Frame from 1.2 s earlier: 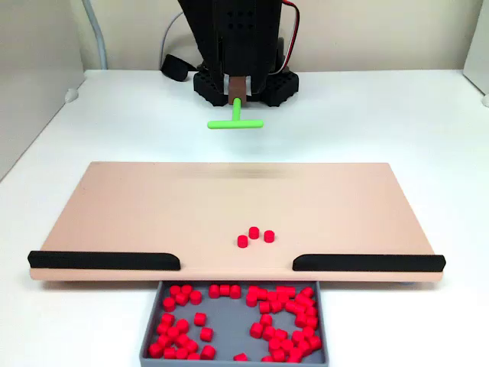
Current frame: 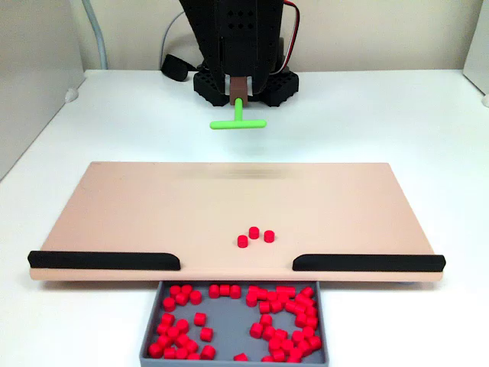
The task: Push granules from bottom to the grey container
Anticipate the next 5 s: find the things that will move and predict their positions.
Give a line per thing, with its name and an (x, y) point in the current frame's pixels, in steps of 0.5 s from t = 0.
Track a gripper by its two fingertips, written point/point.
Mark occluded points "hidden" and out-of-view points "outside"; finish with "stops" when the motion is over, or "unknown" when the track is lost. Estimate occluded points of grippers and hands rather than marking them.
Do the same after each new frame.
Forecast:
green T-shaped pusher with brown handle: (238, 106) (238, 107) (238, 107) (241, 119) (243, 130) (246, 147) (250, 167) (252, 177) (252, 190) (253, 203) (245, 223)
red cylindrical granule: (242, 242) (242, 242) (242, 242) (242, 242) (242, 242) (242, 242) (242, 242) (242, 242) (242, 242) (242, 242) (228, 274)
red cylindrical granule: (254, 232) (254, 232) (254, 232) (254, 232) (254, 232) (254, 232) (254, 232) (254, 232) (254, 232) (254, 237) (252, 261)
red cylindrical granule: (269, 236) (269, 236) (269, 236) (269, 236) (269, 236) (269, 236) (269, 236) (269, 236) (269, 236) (269, 238) (270, 267)
gripper: (227, 93)/(237, 93) (227, 93)/(236, 93) (227, 93)/(236, 94) (228, 96)/(236, 96) (232, 115)/(241, 115) (237, 134)/(245, 135) (239, 153)/(247, 153) (241, 161)/(249, 162) (241, 175)/(250, 175) (242, 188)/(252, 189) (246, 227)/(257, 228)

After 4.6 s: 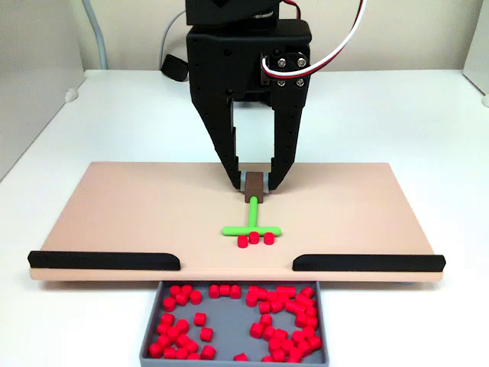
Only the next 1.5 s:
green T-shaped pusher with brown handle: (253, 206) (244, 228) (234, 250) (232, 183)
red cylindrical granule: (242, 242) (224, 282) (207, 322) (203, 330)
red cylindrical granule: (254, 238) (252, 267) (250, 295) (249, 301)
red cylindrical granule: (269, 239) (270, 274) (272, 309) (272, 316)
gripper: (243, 193)/(251, 193) (247, 241)/(256, 242) (232, 249)/(243, 250) (218, 185)/(229, 185)

